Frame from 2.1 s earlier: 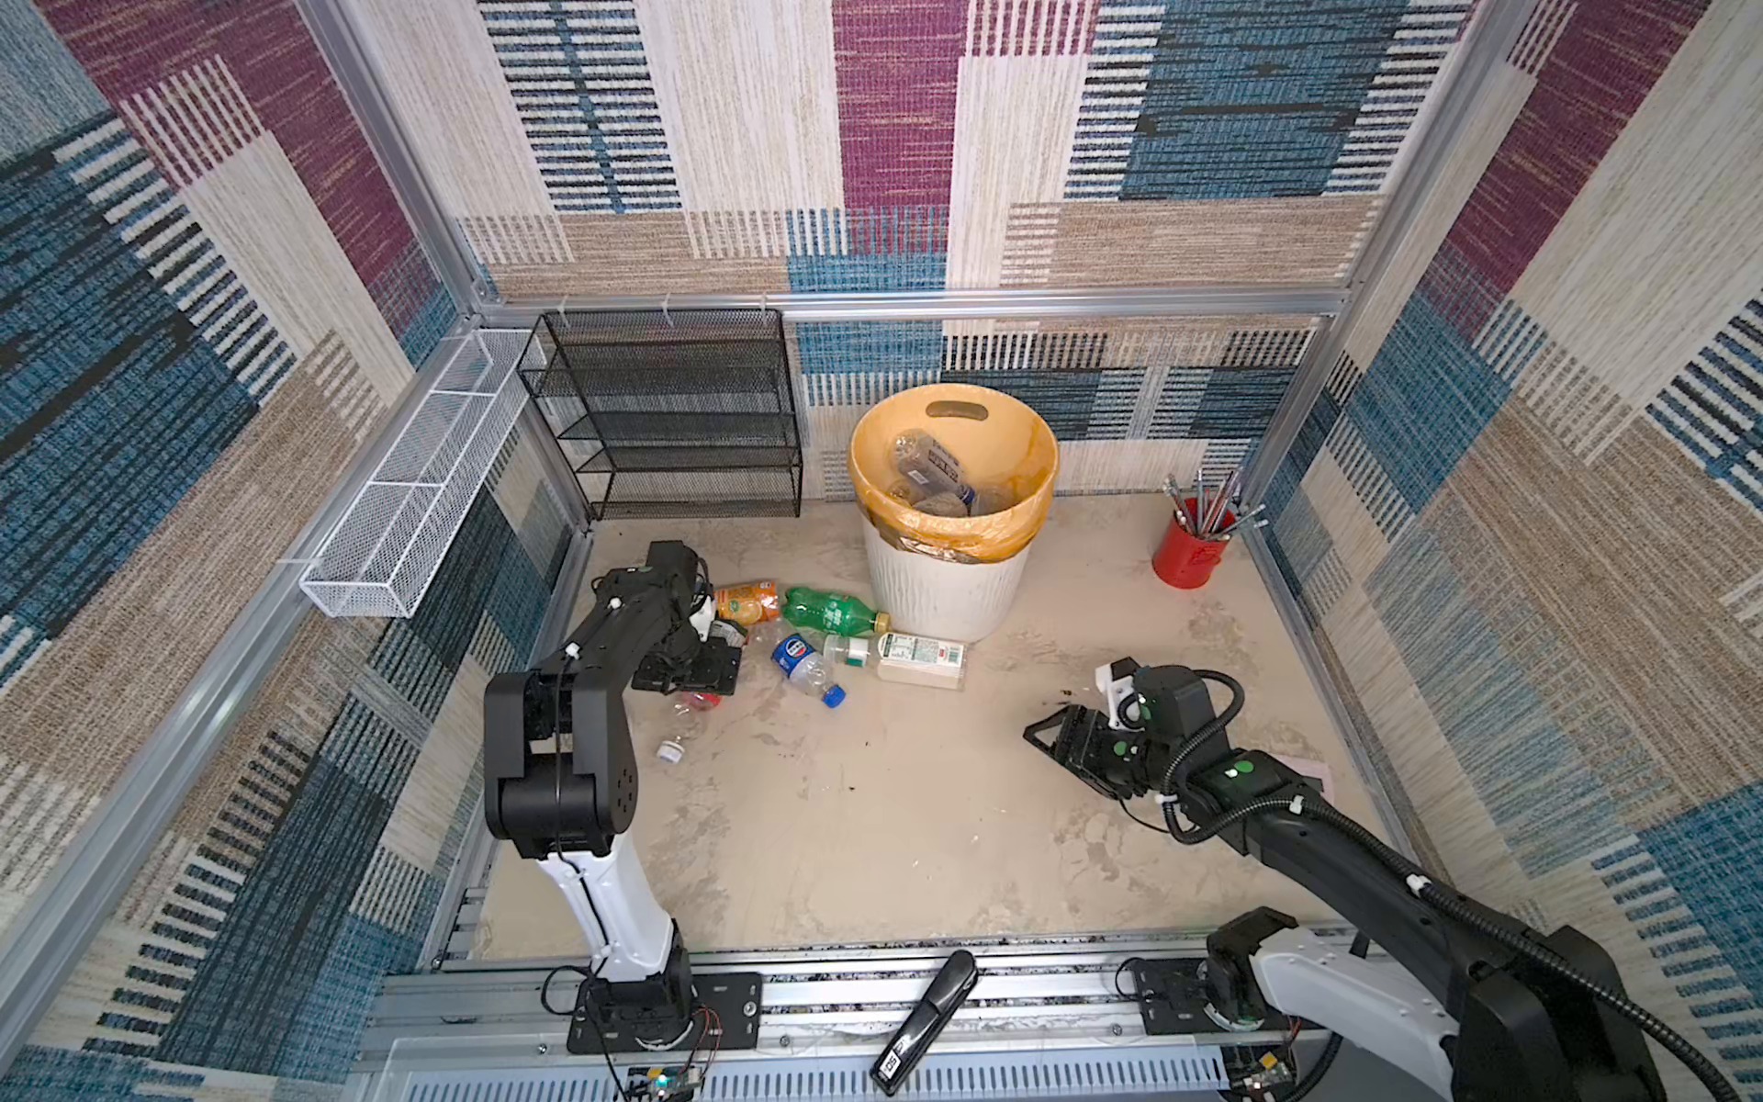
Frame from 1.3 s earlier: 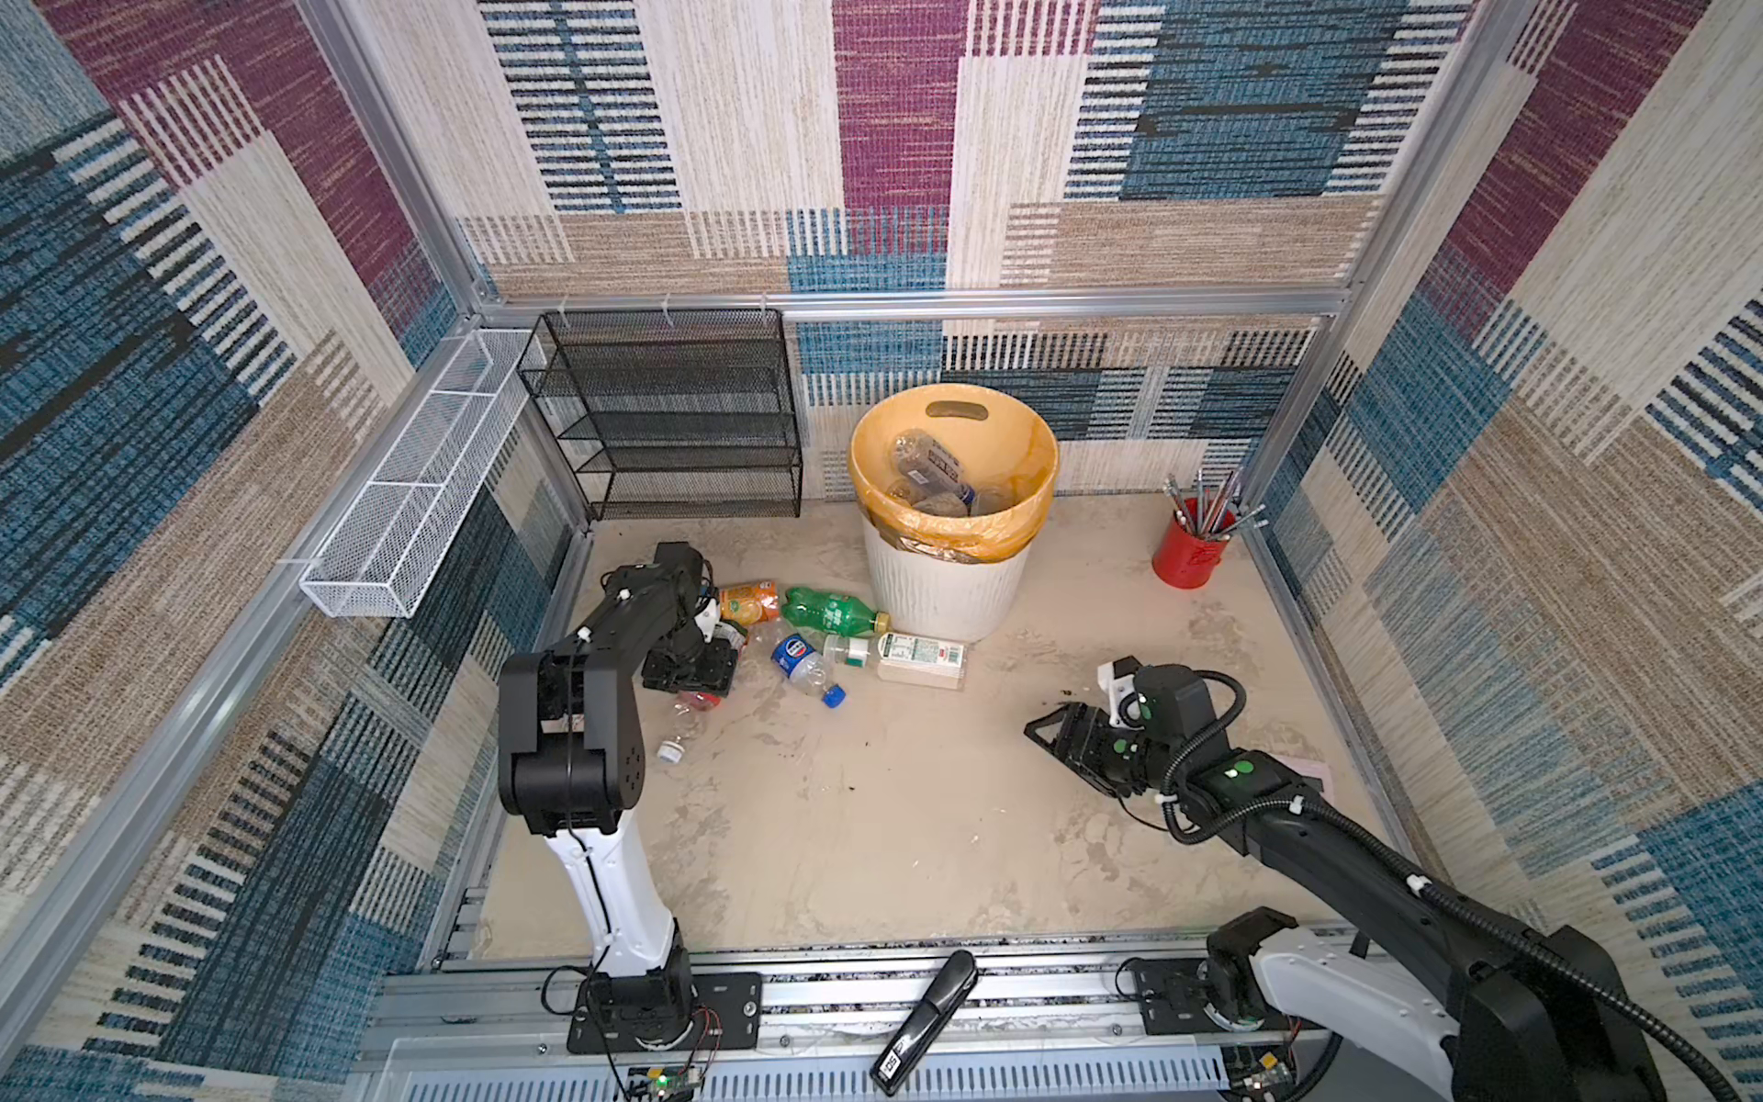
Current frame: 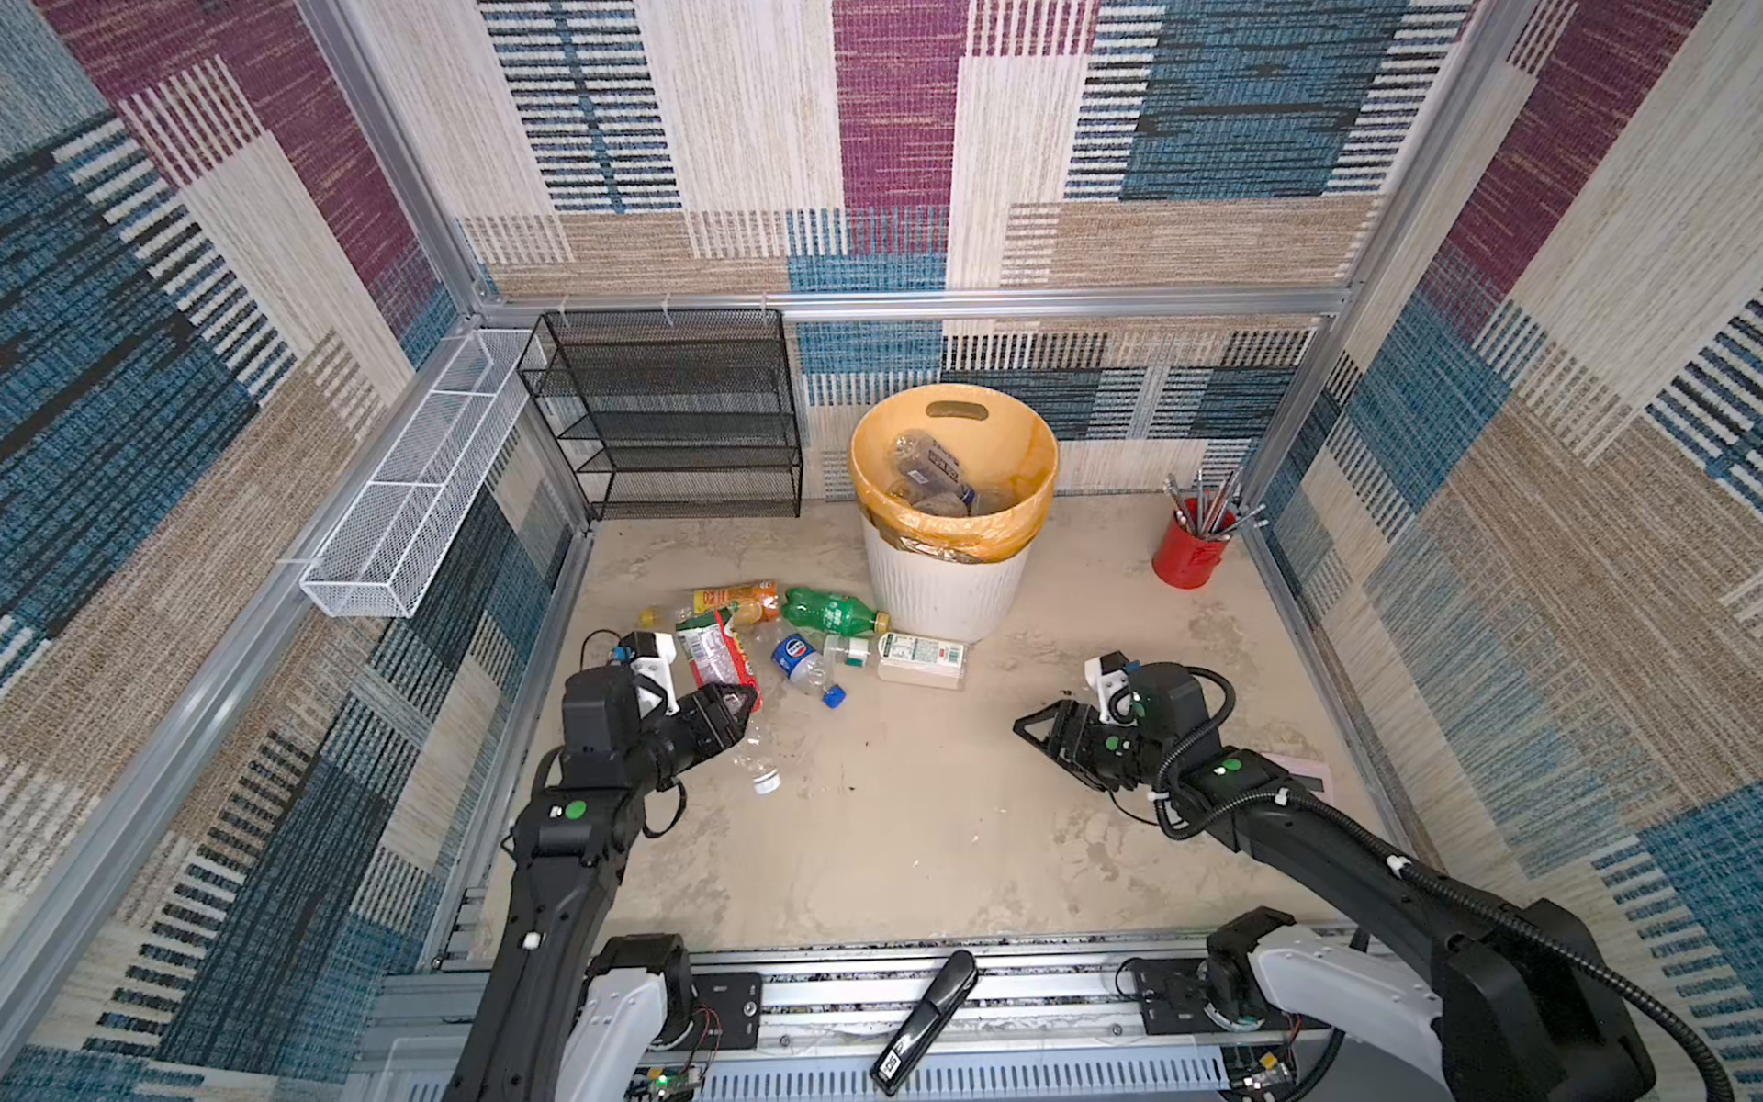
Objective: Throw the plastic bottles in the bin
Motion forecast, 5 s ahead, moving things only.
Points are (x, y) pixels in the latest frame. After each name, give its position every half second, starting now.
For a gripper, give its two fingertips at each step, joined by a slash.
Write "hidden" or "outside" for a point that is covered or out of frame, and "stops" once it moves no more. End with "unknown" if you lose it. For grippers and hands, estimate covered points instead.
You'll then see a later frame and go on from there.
clear bottle with red label: (727, 689) (768, 507) (881, 478) (931, 485) stops
left gripper: (755, 692)/(711, 692) (798, 517)/(749, 524) (865, 308)/(814, 321) (833, 379)/(786, 400) (777, 583)/(731, 598) (764, 656)/(715, 665) (759, 667)/(709, 676) (749, 679)/(700, 687) (741, 690)/(691, 698) stops
right gripper: (1014, 727)/(1061, 703) (1011, 723)/(1061, 698) (1022, 724)/(1068, 701) (1024, 728)/(1068, 704) (1007, 719)/(1051, 694) (977, 709)/(1021, 684) (967, 693)/(1005, 672) (938, 687)/(964, 661) (906, 685)/(922, 651) (894, 680)/(908, 641) (890, 683)/(908, 641)

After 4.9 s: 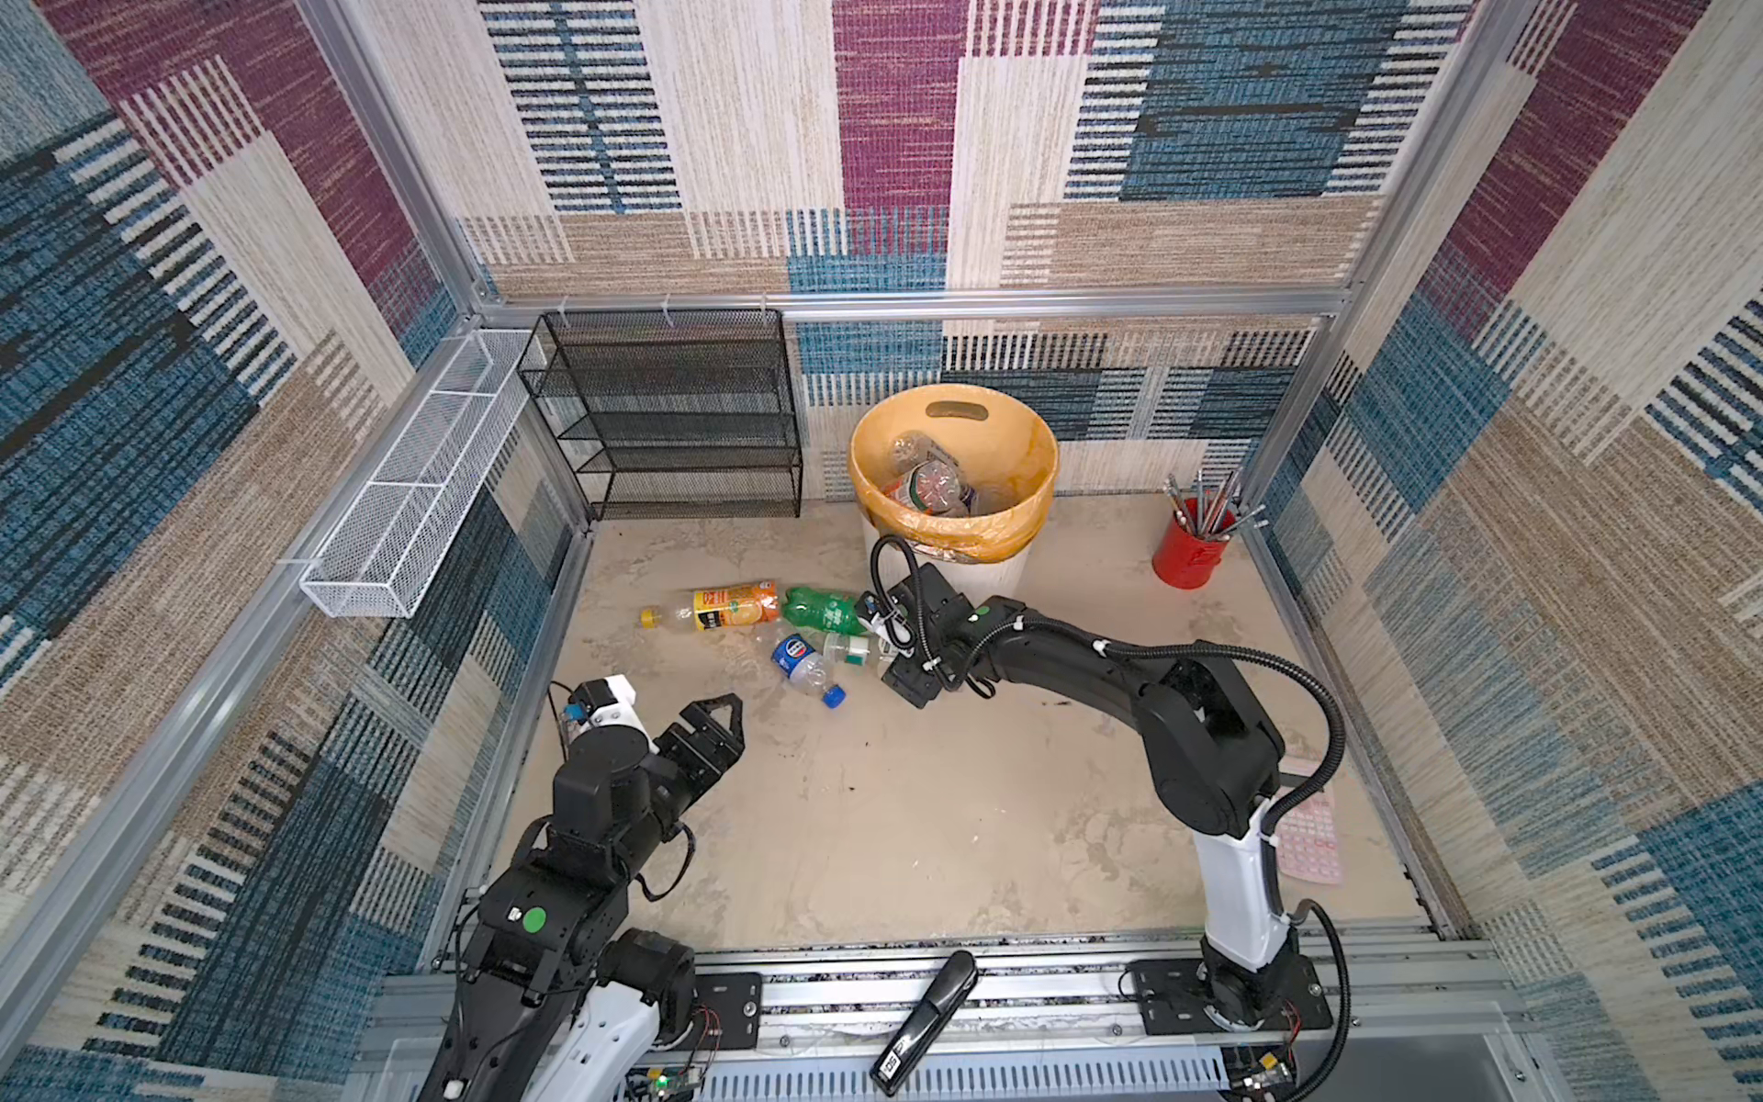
square clear bottle with white label: (904, 658) (904, 664) (908, 683) (923, 722) (925, 724) (948, 735) (1013, 745) (1079, 680) (1028, 623) (931, 780) (920, 785)
right gripper: (890, 680)/(906, 639) (892, 689)/(912, 647) (904, 707)/(930, 672) (909, 741)/(939, 708) (909, 736)/(942, 705) (935, 748)/(972, 721) (1008, 752)/(1054, 746) (1079, 685)/(1116, 694) (1088, 528)/(1120, 540) (1088, 482)/(1135, 499) (986, 730)/(1036, 700)

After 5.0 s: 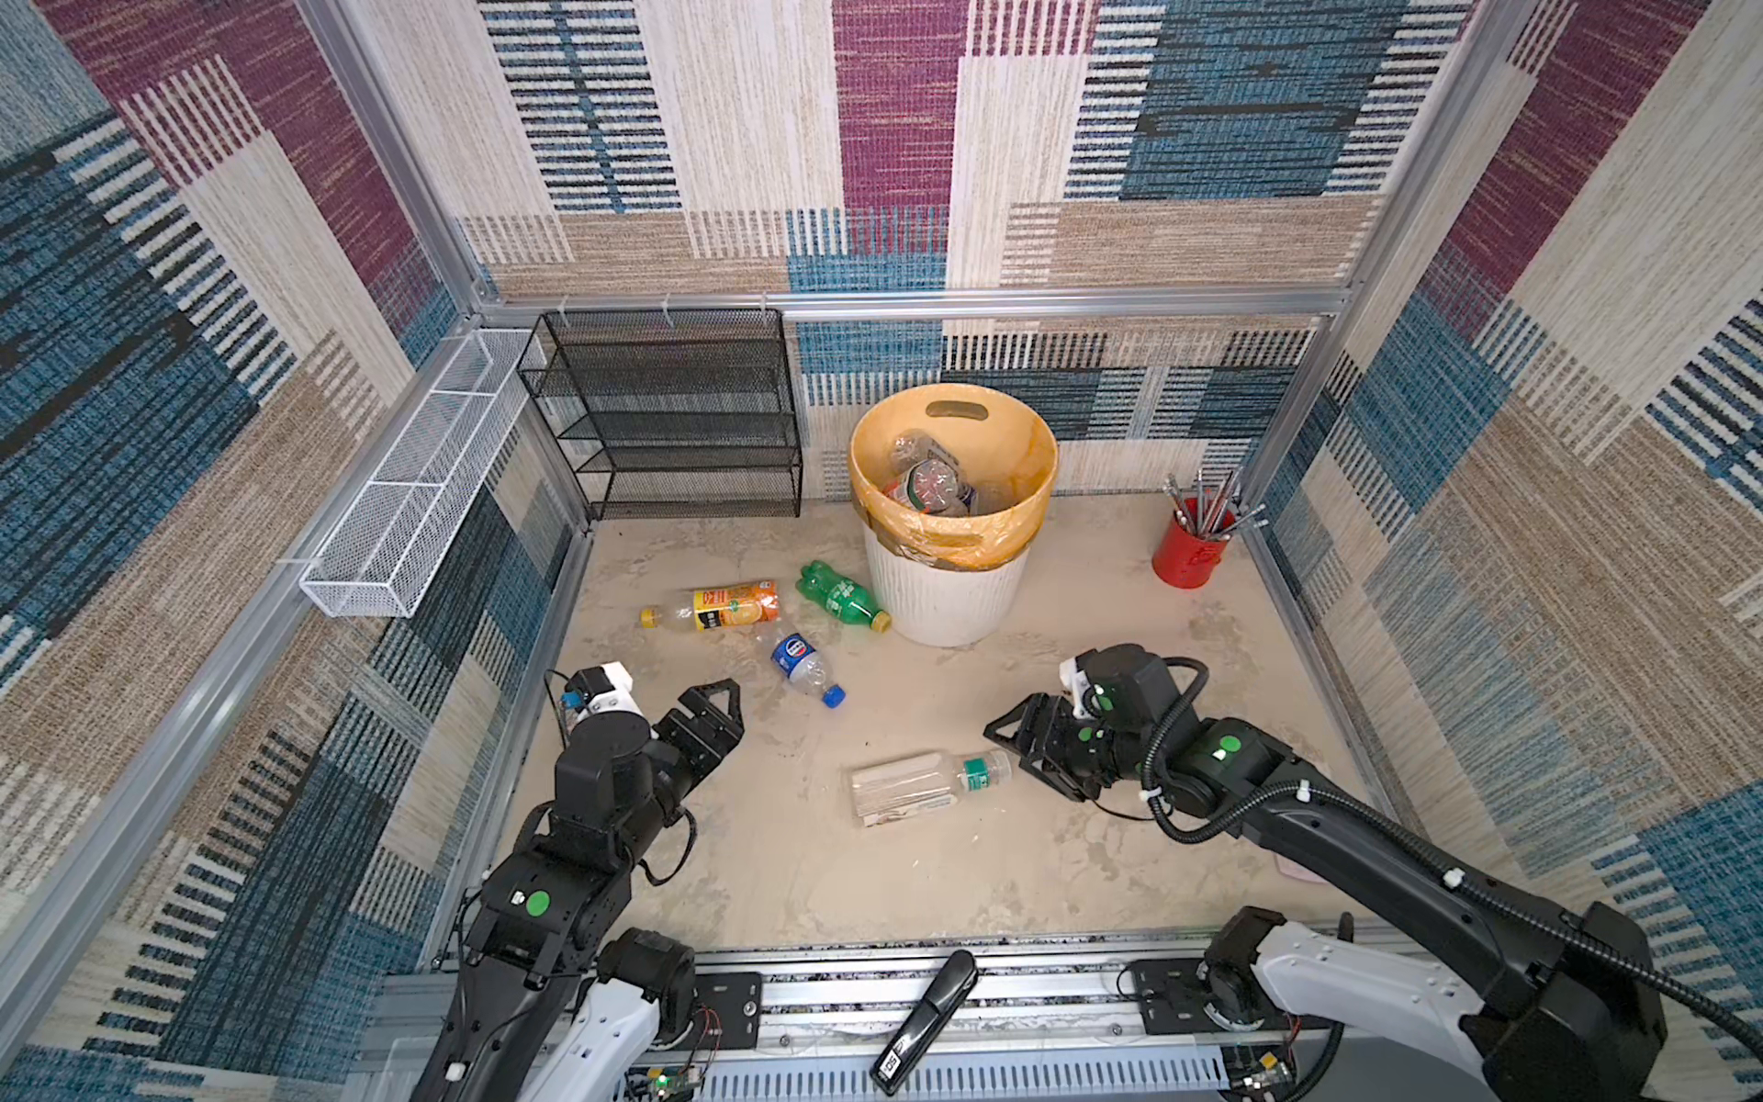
square clear bottle with white label: (920, 785) (915, 788) (915, 788) (929, 767) (997, 589) (1065, 411) (1064, 374) (1004, 459) (992, 477) stops
left gripper: (736, 683)/(686, 692) (727, 689)/(675, 700) (723, 705)/(670, 716) (726, 705)/(673, 714) (714, 705)/(663, 716) (702, 705)/(652, 718) (696, 703)/(647, 717) (694, 698)/(647, 714) (712, 687)/(668, 696) (731, 653)/(692, 635) (787, 632)/(761, 595)
right gripper: (986, 730)/(1036, 700) (975, 818)/(945, 752) (936, 813)/(907, 739) (940, 794)/(919, 736) (984, 630)/(975, 571) (1029, 467)/(1032, 407) (1061, 454)/(1080, 414) (1081, 572)/(1121, 569) (1042, 679)/(1084, 664) (977, 758)/(1010, 729) (970, 763)/(1005, 733)

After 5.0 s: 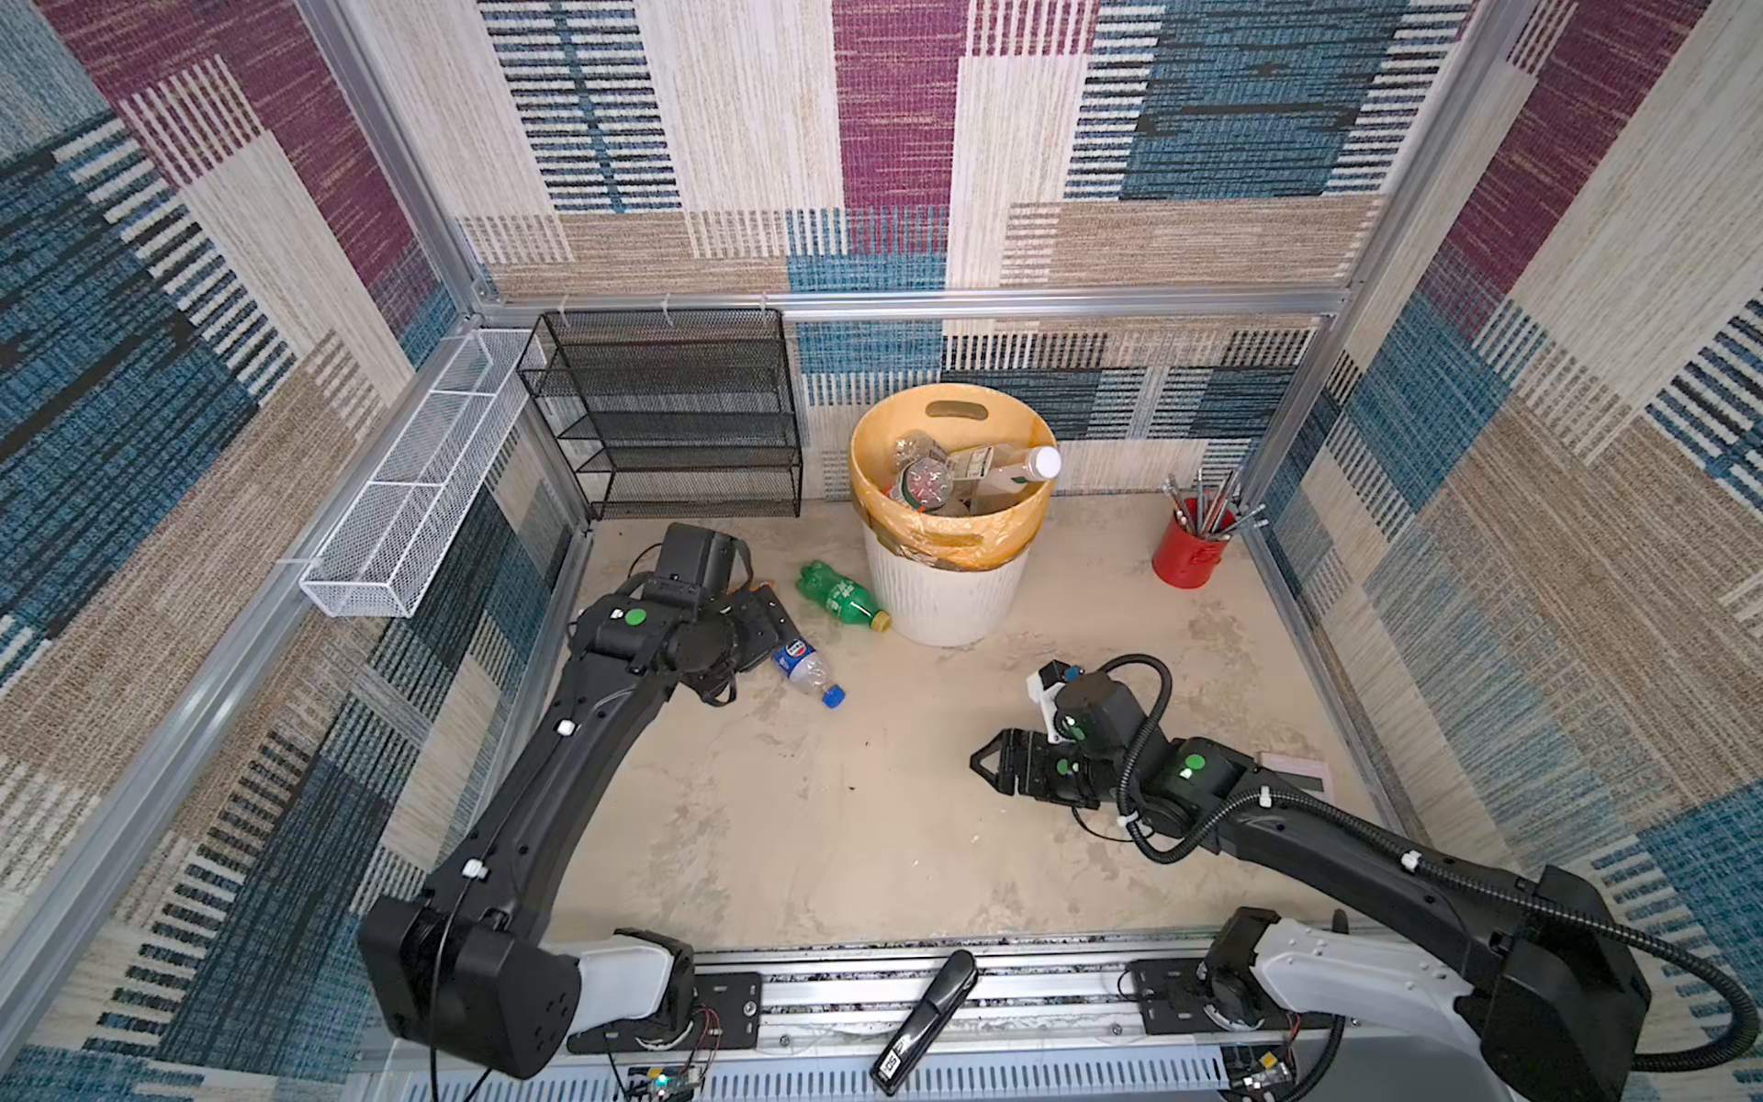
small bottle with blue label: (802, 664) (802, 664) (802, 664) (795, 667) (782, 673) (777, 675) (787, 617) (934, 405) (945, 446) stops
left gripper: (791, 631)/(766, 592) (810, 641)/(766, 643) (820, 642)/(770, 665) (812, 646)/(767, 674) (801, 653)/(760, 684) (788, 658)/(752, 685) (797, 600)/(760, 609) (898, 292)/(846, 284) (817, 359)/(754, 363) (764, 539)/(718, 528) (735, 610)/(691, 591)
right gripper: (970, 763)/(1005, 733) (974, 759)/(1007, 729) (979, 758)/(1012, 727) (984, 757)/(1018, 727) (989, 755)/(1025, 727) (988, 752)/(1024, 727) (979, 744)/(1021, 719) (997, 738)/(1047, 719) stops

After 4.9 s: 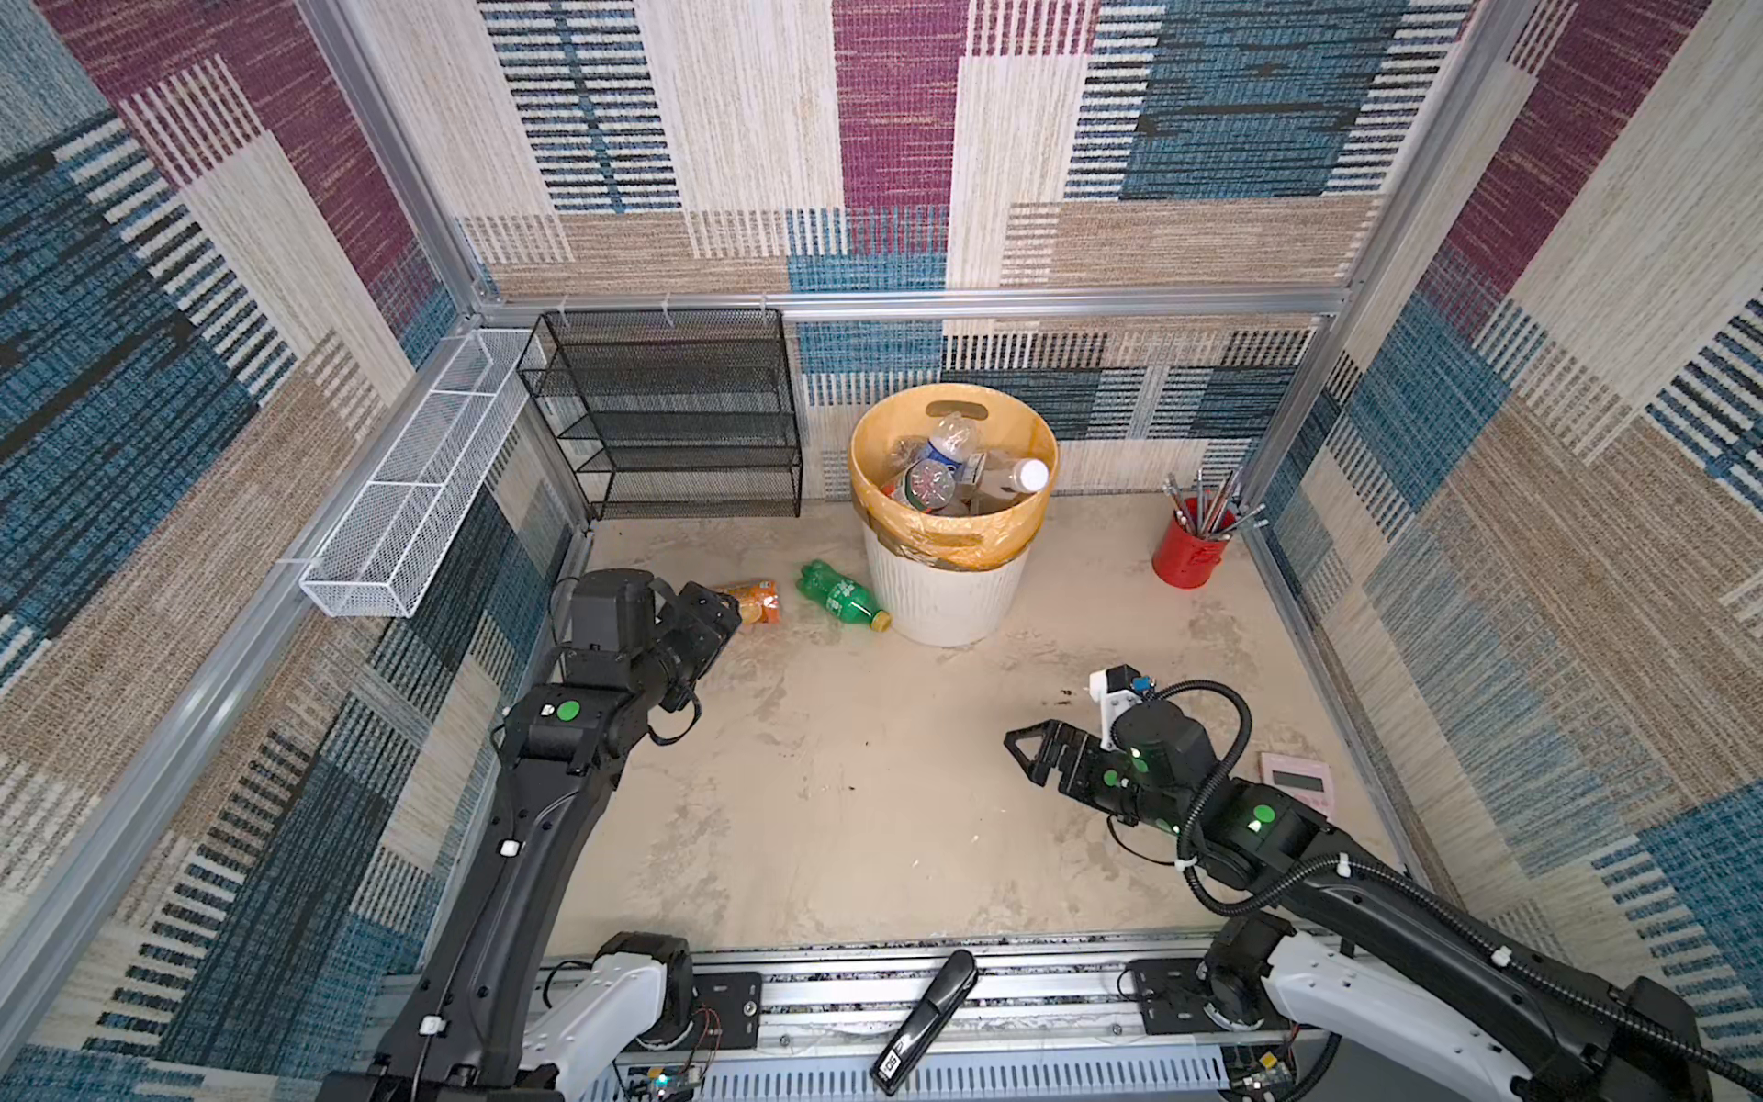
orange juice bottle: (722, 606) (722, 606) (722, 606) (722, 606) (722, 606) (722, 606) (714, 616) (703, 630) (700, 680) (697, 676) (697, 611)
left gripper: (736, 606)/(691, 587) (733, 620)/(691, 603) (718, 610)/(693, 637) (715, 572)/(700, 633) (726, 567)/(712, 630) (730, 578)/(720, 629) (726, 594)/(714, 638) (719, 610)/(703, 652) (722, 668)/(695, 699) (727, 667)/(689, 695) (730, 605)/(691, 630)
right gripper: (1003, 741)/(1050, 722) (1000, 739)/(1045, 720) (996, 738)/(1038, 719) (988, 728)/(1028, 709) (992, 716)/(1029, 695) (995, 707)/(1028, 685) (999, 700)/(1034, 680) (1005, 692)/(1043, 675) (1005, 715)/(1049, 698) (1008, 724)/(1055, 707) (1016, 722)/(1063, 708)

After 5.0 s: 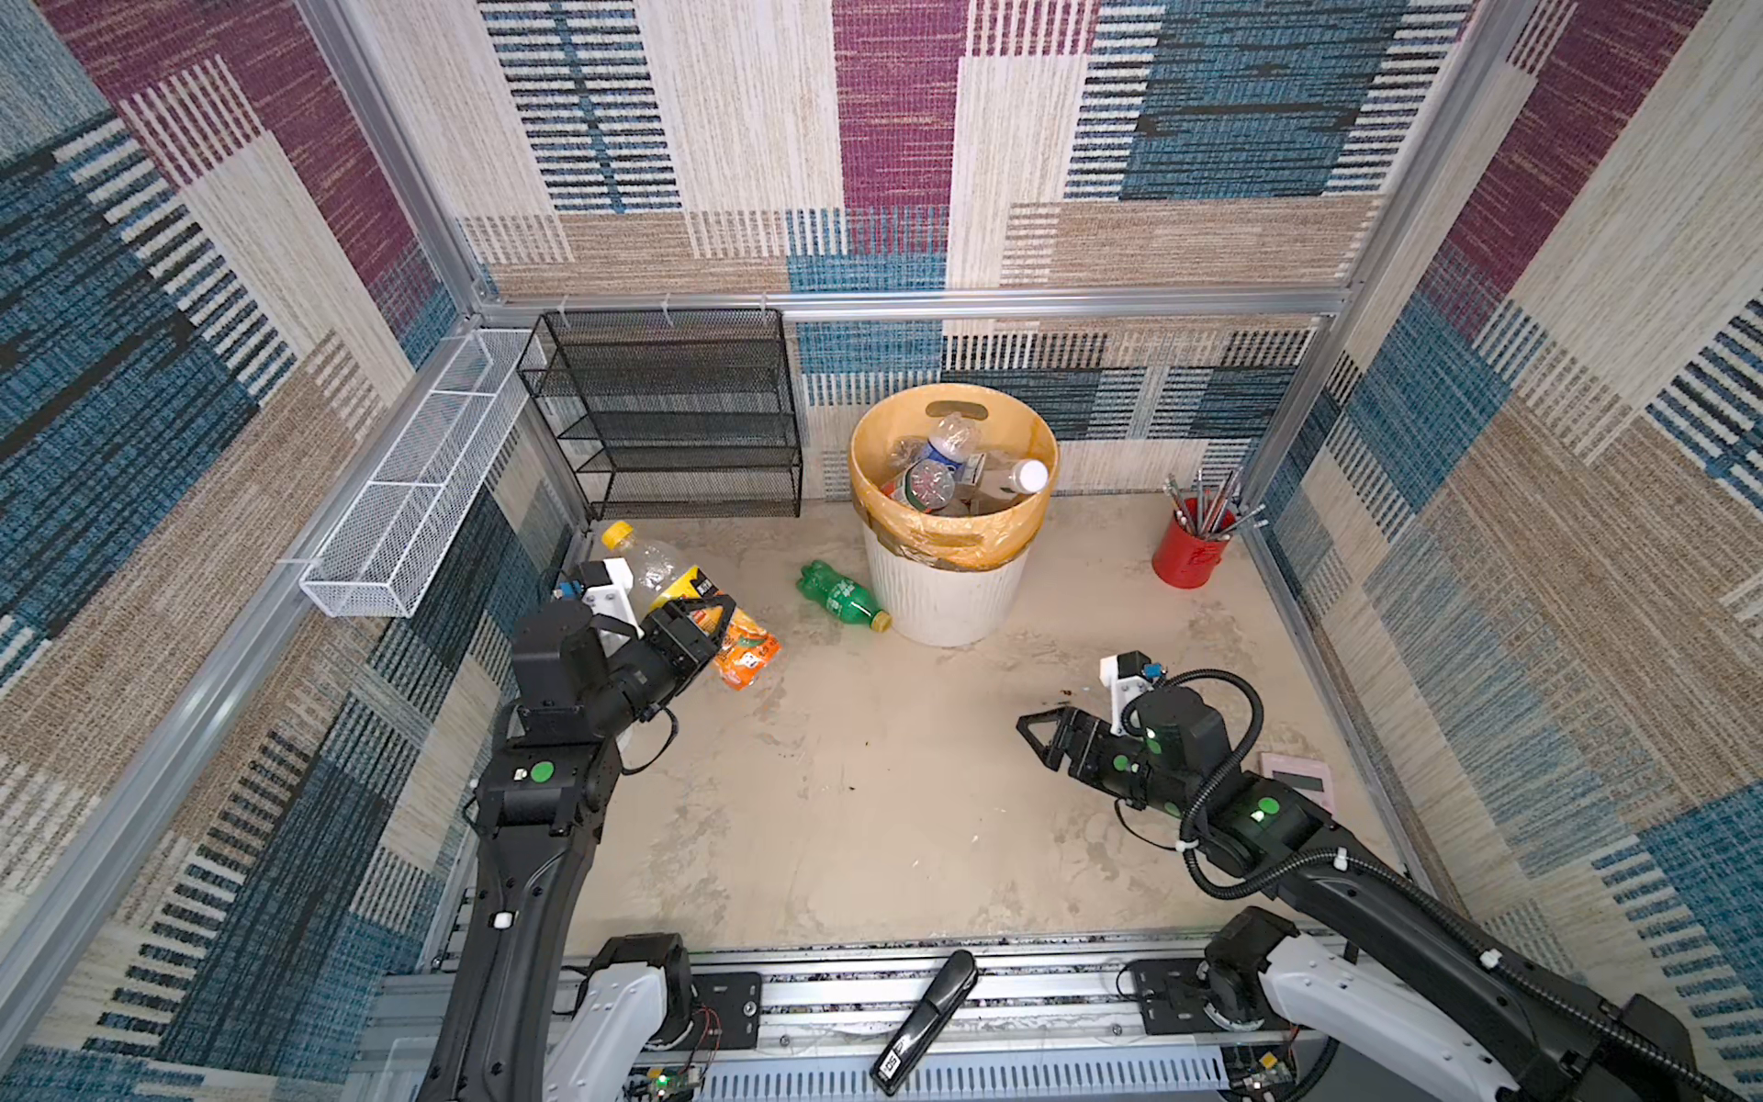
orange juice bottle: (697, 606) (774, 391) (917, 375) (912, 422) stops
left gripper: (730, 601)/(691, 625) (807, 388)/(763, 402) (851, 336)/(802, 322) (781, 461)/(723, 453) (761, 628)/(709, 623) (736, 708)/(678, 703) (726, 747)/(666, 746) stops
right gripper: (1017, 722)/(1063, 708) (1022, 725)/(1072, 711) (1041, 733)/(1091, 719) (1031, 732)/(1077, 718) (989, 720)/(1026, 697) (862, 692)/(881, 661) (809, 653)/(828, 622) (787, 619)/(811, 581) (804, 617)/(832, 579) stops

